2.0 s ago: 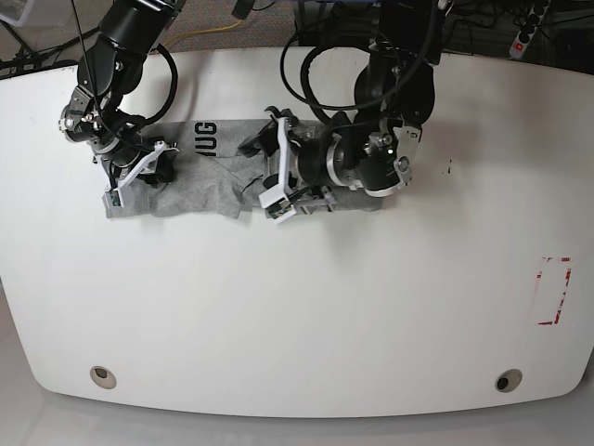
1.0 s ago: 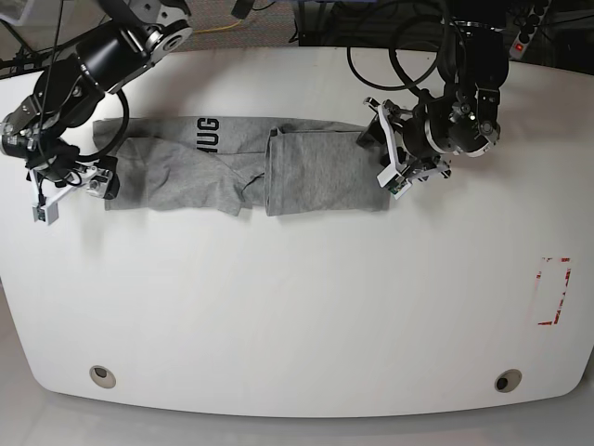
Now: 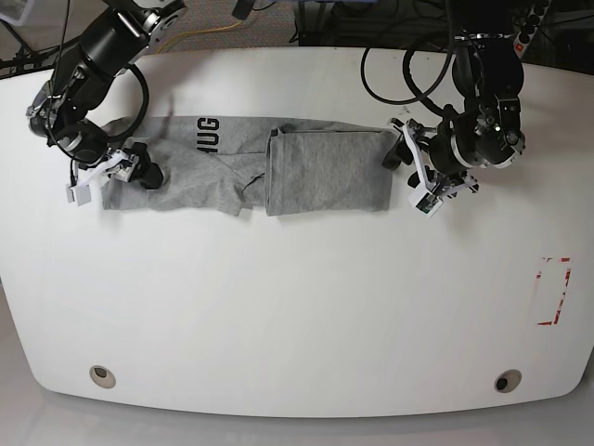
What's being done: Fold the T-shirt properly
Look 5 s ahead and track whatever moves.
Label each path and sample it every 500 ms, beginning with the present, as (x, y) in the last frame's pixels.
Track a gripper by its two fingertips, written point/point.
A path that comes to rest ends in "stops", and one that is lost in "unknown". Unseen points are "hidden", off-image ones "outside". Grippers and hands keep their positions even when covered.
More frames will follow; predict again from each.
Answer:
grey T-shirt with black lettering: (246, 167) (252, 178) (266, 187) (308, 186) (322, 184) (333, 179) (332, 177) (325, 177) (316, 181) stops
robot's left gripper: (407, 190)/(386, 175) (375, 176)/(364, 169) (374, 176)/(363, 169) (373, 176)/(362, 169) (374, 178)/(363, 170) (428, 186)/(415, 178) (392, 194)/(380, 182) (370, 178)/(360, 166) (399, 190)/(389, 177) (344, 144)/(336, 129) (358, 155)/(350, 141)
robot's right gripper: (156, 183)/(127, 171) (149, 180)/(147, 179) (210, 204)/(207, 205) (298, 195)/(295, 197) (350, 198)/(331, 207) (314, 195)/(290, 210) (290, 211)/(274, 219) (285, 221)/(277, 222) (273, 238)/(264, 242) (253, 231)/(243, 238) (258, 224)/(249, 232)

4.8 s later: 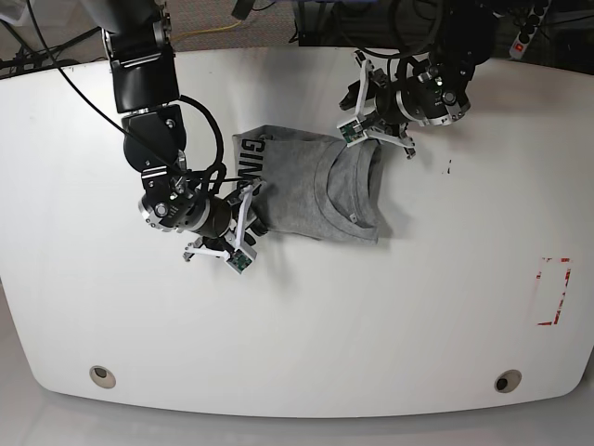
grey T-shirt with black lettering: (310, 184) (320, 185) (351, 178) (375, 172) (405, 178) (485, 182) (539, 168) (571, 160) stops
robot's left gripper: (350, 130)/(342, 116) (395, 195)/(385, 183) (428, 238)/(417, 228) (399, 232)/(382, 215) (382, 180)/(358, 158) (500, 191)/(475, 179) outside/(573, 163) outside (515, 218)/(483, 208) (444, 175)/(409, 171) (427, 73)/(401, 68)
robot's right gripper: (260, 236)/(251, 243) (258, 192)/(249, 201) (323, 147)/(313, 156) (323, 152)/(313, 161) (294, 160)/(284, 169) (295, 167)/(285, 177) (296, 160)/(286, 170) (286, 159)/(276, 169) (243, 208)/(231, 216) (184, 193)/(172, 195) (179, 102)/(167, 103)

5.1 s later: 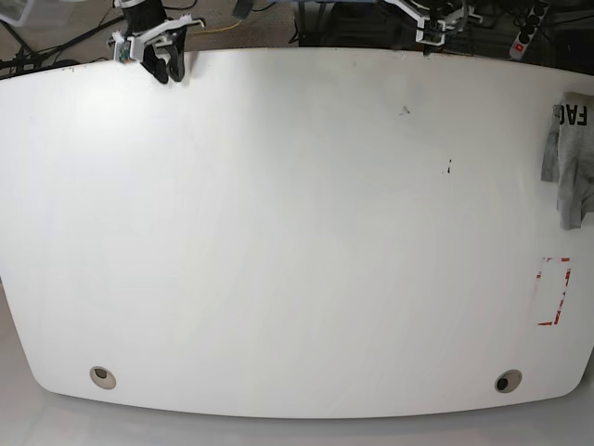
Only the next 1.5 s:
robot's left gripper: (426, 55)/(400, 50) outside outside outside
robot's right gripper: (176, 85)/(164, 86) outside outside outside

